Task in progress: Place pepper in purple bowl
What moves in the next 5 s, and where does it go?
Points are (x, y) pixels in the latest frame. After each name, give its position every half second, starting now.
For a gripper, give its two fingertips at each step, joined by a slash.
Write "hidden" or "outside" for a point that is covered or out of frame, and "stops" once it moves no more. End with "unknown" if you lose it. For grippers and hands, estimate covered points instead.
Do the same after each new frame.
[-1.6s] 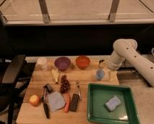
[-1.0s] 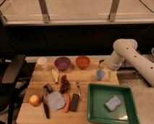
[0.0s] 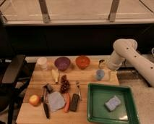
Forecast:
robot's right gripper: (109, 82)/(100, 68) (109, 82)/(100, 68) (101, 77)/(88, 66) (86, 78)/(70, 70) (87, 79)/(71, 71) (78, 83)/(61, 81) (74, 88)/(57, 85) (71, 92)/(55, 89) (71, 94)/(54, 90) (69, 95)/(52, 92) (69, 97)/(52, 94)

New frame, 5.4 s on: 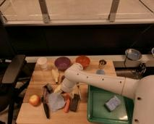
orange-red pepper: (67, 103) (67, 103) (67, 103) (68, 101) (69, 98) (70, 95) (73, 85) (72, 75) (73, 71) (73, 67) (69, 60)
black rectangular eraser: (75, 103) (77, 103) stops
robot's right gripper: (71, 98)/(55, 95) (71, 101)/(55, 97) (69, 102)/(58, 99) (65, 101)/(63, 100) (65, 102)/(64, 101) (70, 95)/(69, 95) (76, 83)/(75, 82) (75, 70)/(74, 70) (75, 69)/(74, 69) (76, 64)/(75, 63) (72, 58)/(71, 58)

